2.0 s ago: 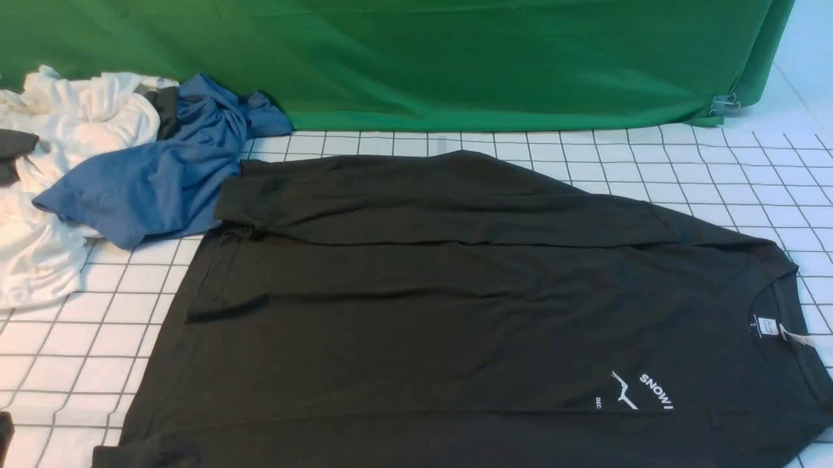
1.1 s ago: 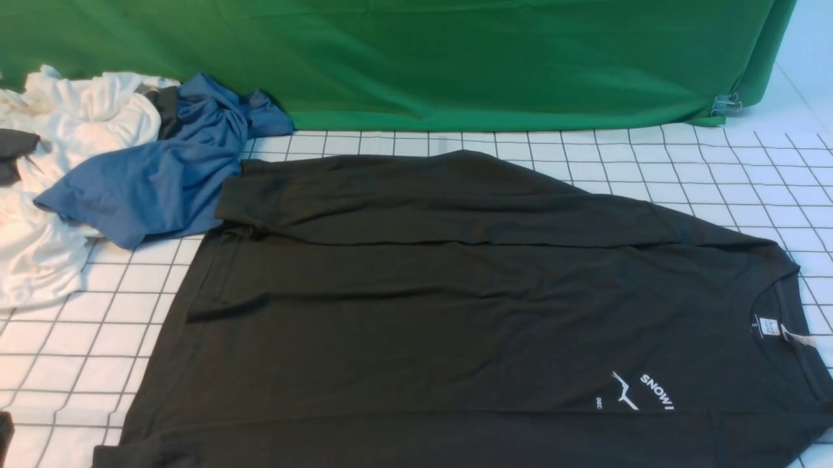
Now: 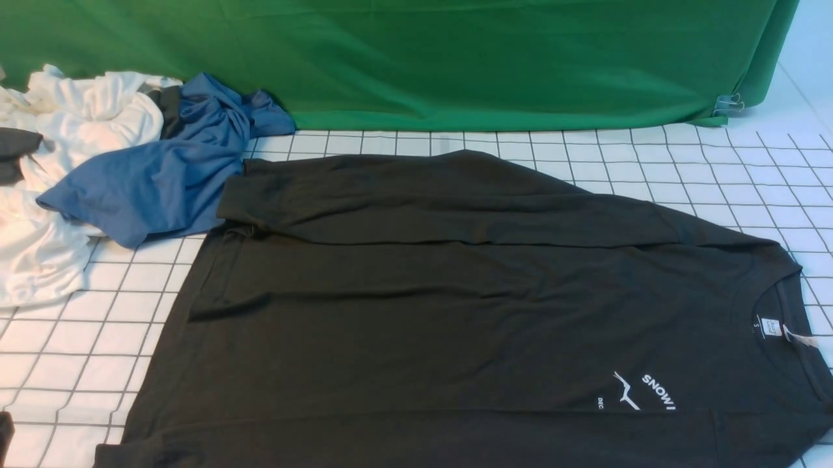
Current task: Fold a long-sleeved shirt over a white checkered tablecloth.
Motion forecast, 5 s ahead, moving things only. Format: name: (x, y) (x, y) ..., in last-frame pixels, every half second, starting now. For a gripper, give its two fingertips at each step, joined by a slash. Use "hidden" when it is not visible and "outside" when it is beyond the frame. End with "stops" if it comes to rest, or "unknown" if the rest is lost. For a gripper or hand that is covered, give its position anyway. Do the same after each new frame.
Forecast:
robot's left gripper: (1, 427)/(1, 427) outside outside outside outside (130, 306)/(130, 306) (142, 438)/(169, 463) (165, 418)/(189, 451) (155, 447)/outside (168, 452)/(172, 456) (176, 366)/(177, 367)
robot's right gripper: outside outside outside outside outside outside (786, 260)/(787, 259) (771, 281)/(772, 280) (759, 280)/(761, 279) stops

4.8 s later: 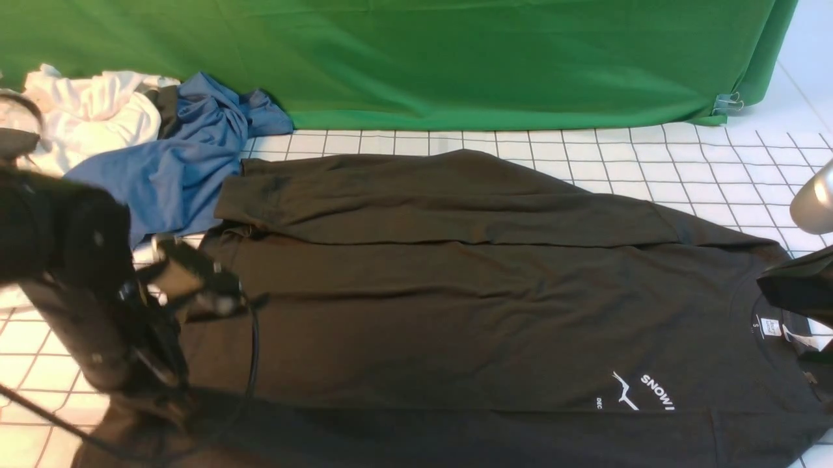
robot's left gripper: (168, 415)/(170, 416) (203, 320)/(204, 322) (193, 337)/(194, 339) (147, 459)/(149, 461) (164, 394)/(188, 420) (96, 403)/(136, 423) (105, 445)/(135, 460) (121, 450)/(124, 451) (113, 389)/(114, 389) (171, 297)/(172, 297) (189, 195)/(190, 195)

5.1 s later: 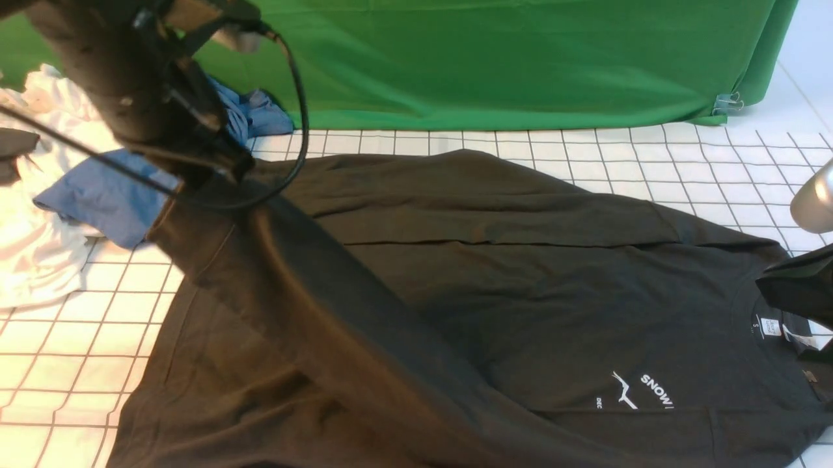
black long-sleeved shirt: (456, 326) (445, 312) (448, 320) stops
robot's left gripper: (198, 181)/(199, 182) (218, 64)/(219, 64) (245, 119)/(246, 120) (227, 149)/(242, 159) (177, 139)/(231, 155) (218, 193)/(254, 192) (224, 187)/(237, 187) (238, 155)/(240, 155) (241, 132)/(245, 133) (249, 69)/(252, 69) (232, 27)/(239, 27)

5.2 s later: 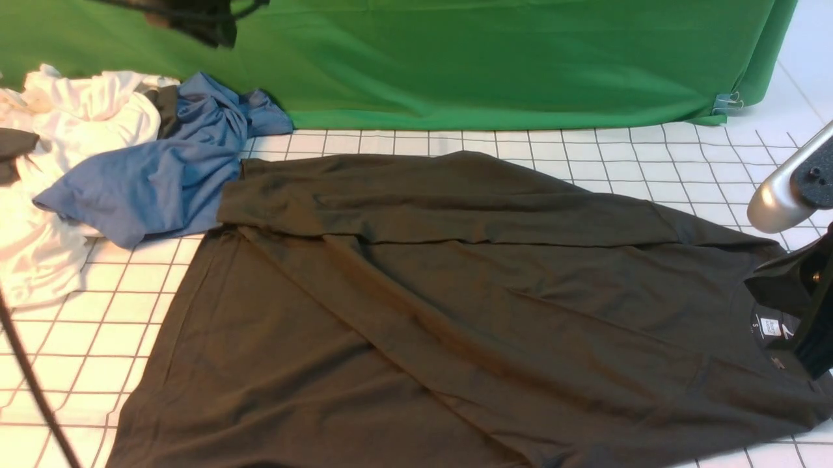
robot's left gripper: (219, 43)/(226, 43) (207, 166)/(236, 168) (194, 217)/(238, 206) (227, 214)/(243, 210) (235, 181)/(236, 181) (235, 157)/(236, 157) (240, 262)/(242, 262) (213, 290)/(219, 291) (187, 292)/(233, 317) (168, 467)/outside (157, 467)/outside
robot's right gripper: (746, 279)/(754, 271) (729, 286)/(739, 276) (734, 282)/(745, 270) (735, 281)/(746, 269) (735, 282)/(746, 270) (739, 291)/(752, 278) (751, 285)/(765, 271) (755, 286)/(769, 272) (742, 316)/(755, 303) (686, 377)/(703, 344) (700, 377)/(722, 342)

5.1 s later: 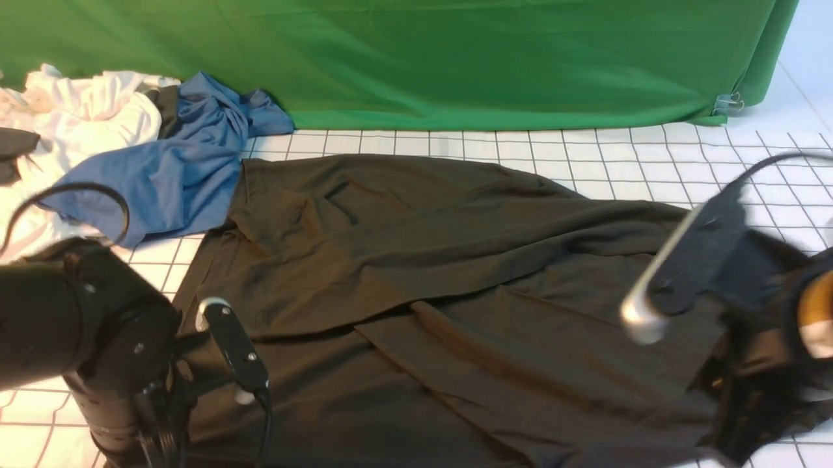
black long-sleeved shirt: (450, 325) (450, 325) (450, 325) (451, 307) (465, 257) (464, 227) (479, 230) (495, 234) (490, 231) (482, 226) (483, 228)
robot's left gripper: outside (150, 450)/(150, 450) (157, 446)/(157, 446) (151, 369)/(151, 369) (181, 194)/(182, 194) (212, 107)/(212, 107) (224, 108)/(224, 108) (229, 159)/(262, 167) (254, 174)/(270, 176) (257, 115)/(257, 115) (221, 97)/(221, 98)
robot's right gripper: (683, 392)/(708, 353) outside/(631, 427) (596, 458)/(603, 444) (631, 391)/(632, 389) (652, 222)/(654, 220) (620, 144)/(621, 142) (614, 144)/(616, 142) (609, 151)/(624, 139) (614, 159)/(629, 146) stops

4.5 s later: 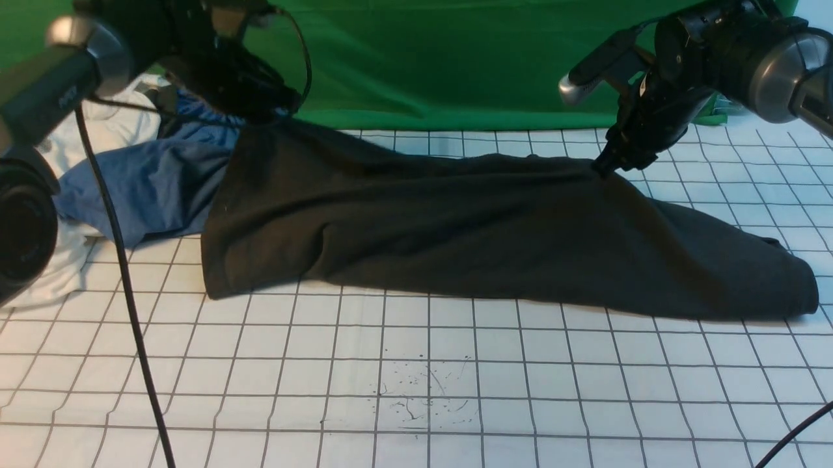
black long-sleeved shirt: (482, 226) (483, 228) (484, 230) (484, 230) (484, 230) (484, 230) (488, 230) (489, 235) (473, 262) (458, 289) (459, 316)
robot's left gripper: (257, 115)/(257, 115) (221, 97)/(221, 98) (197, 98)/(237, 105) (189, 168)/(237, 170) (182, 263)/(231, 262) (209, 281)/(238, 278) (213, 247)/(213, 247) (204, 240)/(204, 240) (178, 254)/(178, 254) (137, 366)/(137, 367) (109, 351)/(142, 357)
robot's right gripper: (617, 161)/(632, 149) (618, 162)/(633, 149) (666, 146)/(710, 124) (783, 232)/outside (785, 278)/outside (748, 272)/(800, 276) (758, 272)/(801, 275) (791, 282)/(797, 282) (819, 287)/(825, 287) outside (810, 292)/outside

